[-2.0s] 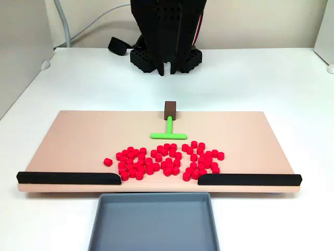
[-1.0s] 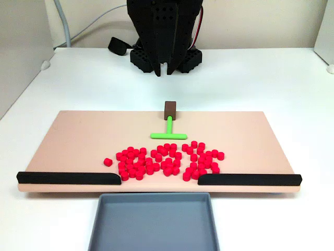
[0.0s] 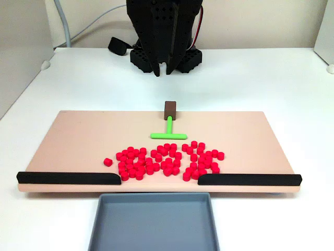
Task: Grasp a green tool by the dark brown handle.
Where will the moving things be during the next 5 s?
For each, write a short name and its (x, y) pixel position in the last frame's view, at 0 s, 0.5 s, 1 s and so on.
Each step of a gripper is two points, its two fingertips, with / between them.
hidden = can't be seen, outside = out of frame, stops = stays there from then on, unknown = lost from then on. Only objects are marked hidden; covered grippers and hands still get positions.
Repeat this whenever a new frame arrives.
gripper: (161, 76)/(161, 76) (162, 79)/(163, 79) (166, 80)/(166, 80) (166, 83)/(166, 83) (166, 84)/(167, 84) (166, 86)/(180, 86) (160, 89)/(186, 88) (158, 97)/(184, 97) (159, 107)/(182, 107) (159, 111)/(180, 111) (160, 113)/(178, 113)

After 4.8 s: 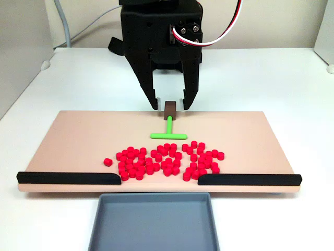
green T-shaped tool with brown handle: (170, 122) (170, 122) (170, 122) (170, 122) (170, 122) (169, 122) (169, 121) (162, 109) (158, 100) (153, 92) (154, 89)
gripper: (160, 112)/(178, 112) (160, 113)/(178, 113) (160, 112)/(174, 112) (163, 111)/(176, 112) (163, 111)/(173, 111) (163, 111)/(172, 111) (163, 111)/(171, 111) (158, 103)/(166, 103) (147, 83)/(156, 83) (145, 78)/(153, 78) (147, 80)/(155, 80)

